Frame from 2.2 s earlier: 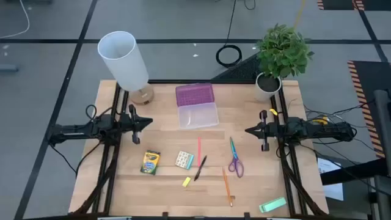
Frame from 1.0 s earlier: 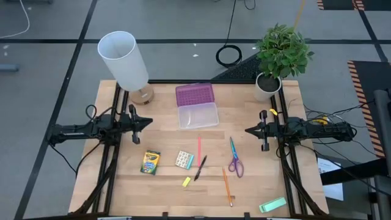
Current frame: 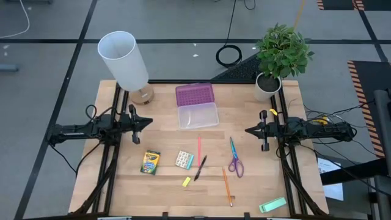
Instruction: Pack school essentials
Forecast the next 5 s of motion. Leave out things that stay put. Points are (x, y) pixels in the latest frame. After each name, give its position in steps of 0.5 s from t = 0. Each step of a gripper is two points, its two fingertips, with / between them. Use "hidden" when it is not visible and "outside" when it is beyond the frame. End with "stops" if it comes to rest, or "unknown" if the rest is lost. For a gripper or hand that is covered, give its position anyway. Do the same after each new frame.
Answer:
robot's left gripper: (153, 120)/(153, 121) (153, 120)/(153, 121) (153, 120)/(153, 121) (153, 120)/(153, 121) (153, 120)/(153, 121) (153, 120)/(153, 121) (153, 120)/(153, 121) (150, 117)/(150, 118) (150, 114)/(150, 116) (158, 115)/(158, 116) (163, 117)/(163, 119)
robot's right gripper: (245, 132)/(245, 132) (245, 132)/(245, 132) (245, 132)/(245, 132) (245, 132)/(245, 132) (245, 132)/(245, 132) (245, 132)/(245, 132) (245, 132)/(245, 132) (245, 132)/(245, 132) (245, 132)/(245, 132) (247, 129)/(247, 129) (247, 123)/(247, 123)

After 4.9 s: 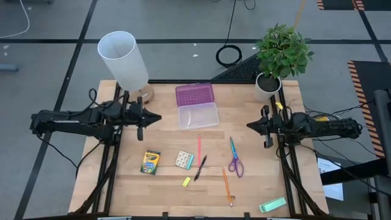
robot's left gripper: (162, 117)/(162, 118) (165, 128)/(165, 129) (167, 137)/(167, 138) (162, 142)/(162, 142) (163, 149)/(163, 149) (162, 150)/(162, 151) (175, 146)/(176, 150) (196, 144)/(197, 150) (201, 147)/(204, 152) (194, 143)/(197, 147) (198, 143)/(202, 147)
robot's right gripper: (248, 124)/(248, 124) (238, 123)/(238, 123) (232, 125)/(232, 125) stops

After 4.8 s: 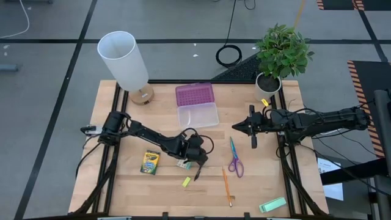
pink pen: hidden hidden hidden (200, 147) (201, 146) (202, 140) (201, 127) (201, 120) stops
patterned white and teal box: (185, 160) (183, 158) (180, 157) (178, 156) stops
robot's left gripper: (197, 143)/(201, 147) (199, 144)/(203, 148) (202, 146)/(203, 147) (204, 146)/(205, 147) (206, 146)/(206, 147) (207, 142)/(207, 143) (205, 129)/(205, 130) (203, 118)/(203, 119) stops
robot's right gripper: (233, 126)/(233, 126) (233, 126)/(233, 126) (233, 127)/(233, 127) (233, 127)/(233, 127) (233, 127)/(233, 127) (233, 129)/(233, 129) (233, 133)/(233, 127) (231, 134)/(232, 125) (218, 128)/(220, 119) (214, 125)/(215, 117) (213, 124)/(213, 117)

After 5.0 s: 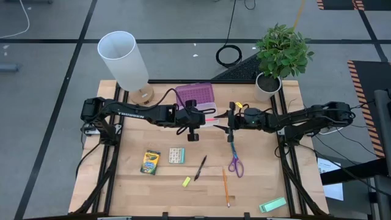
pink pen: (203, 120) (204, 121) (204, 119) (204, 118) (203, 116) (203, 111) (202, 111) (200, 111) (200, 113) stops
robot's left gripper: (204, 119)/(204, 120) (204, 121)/(204, 122) (205, 121)/(205, 122) (205, 120)/(205, 123) (198, 112)/(200, 121) (187, 107)/(190, 116) (186, 108)/(189, 117) (190, 111)/(192, 120) (192, 111)/(193, 120) stops
robot's right gripper: (213, 124)/(213, 117) (212, 123)/(212, 120) (212, 122)/(212, 121) (212, 121)/(212, 120) (213, 115)/(213, 115) (213, 109)/(213, 109) (208, 110)/(208, 109) (208, 111)/(208, 110) stops

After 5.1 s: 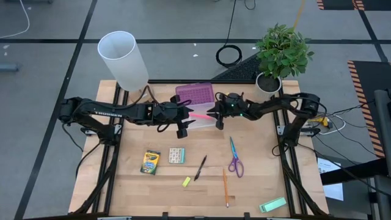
orange pencil: (225, 187) (225, 187) (225, 187) (225, 187) (225, 187) (225, 187) (225, 187) (225, 187) (222, 187) (218, 183) (219, 176)
robot's left gripper: (193, 110)/(195, 120) (194, 112)/(195, 121) (196, 124)/(197, 133) (198, 148)/(198, 157) (199, 155)/(198, 164) (198, 159)/(197, 168) (199, 156)/(198, 166) (199, 153)/(199, 162) (200, 151)/(200, 160) (197, 152)/(197, 161) (187, 148)/(187, 156)
robot's right gripper: (206, 113)/(206, 111) (206, 113)/(207, 107) (222, 140)/(222, 134) (224, 166)/(224, 159) (221, 181)/(218, 175) (223, 184)/(219, 178) (227, 184)/(221, 180) (225, 183)/(220, 179) (223, 181)/(222, 180) (219, 179)/(218, 179) (222, 174)/(222, 174)

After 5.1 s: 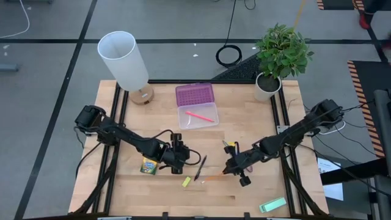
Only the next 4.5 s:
orange pencil: (219, 175) (219, 164) (218, 144) (211, 125) (204, 107) (202, 109) (201, 111) (201, 113) (200, 119) (199, 125)
robot's right gripper: (223, 173)/(223, 173) (223, 163)/(223, 163) (223, 144)/(223, 144) (219, 114)/(219, 113) (207, 103)/(207, 103) (203, 110)/(203, 110) (202, 112)/(203, 111) (203, 113)/(203, 112) (202, 114)/(203, 111) (212, 130)/(213, 126)

